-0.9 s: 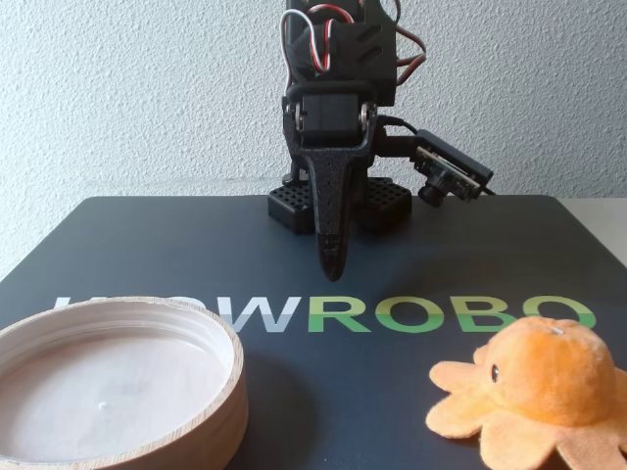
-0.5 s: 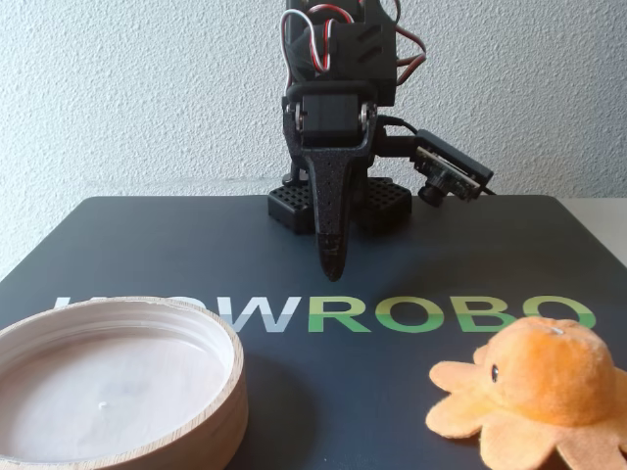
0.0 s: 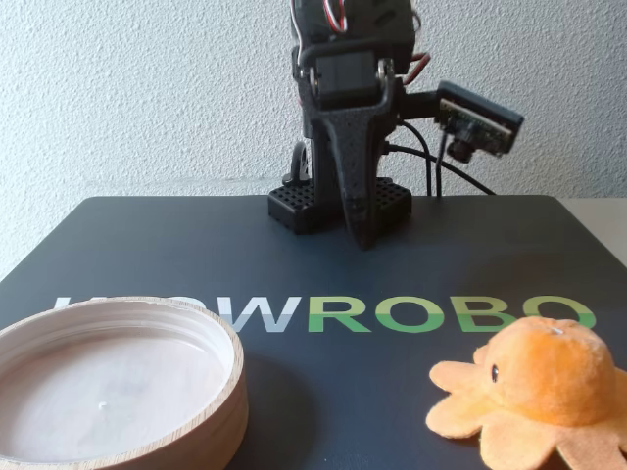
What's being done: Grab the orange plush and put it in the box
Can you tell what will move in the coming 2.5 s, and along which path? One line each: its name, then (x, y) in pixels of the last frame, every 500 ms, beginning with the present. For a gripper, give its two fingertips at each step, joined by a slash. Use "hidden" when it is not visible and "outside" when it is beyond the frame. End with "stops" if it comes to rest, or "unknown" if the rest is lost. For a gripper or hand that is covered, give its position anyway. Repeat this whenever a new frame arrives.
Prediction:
orange octopus plush: (543, 396) (543, 396) (491, 394) (454, 355) (420, 307) (400, 278)
black robot gripper: (366, 249)/(364, 245) (578, 262)/(545, 294) (569, 373)/(555, 366) (509, 345)/(502, 339) (437, 284)/(433, 288) (394, 247)/(392, 257)

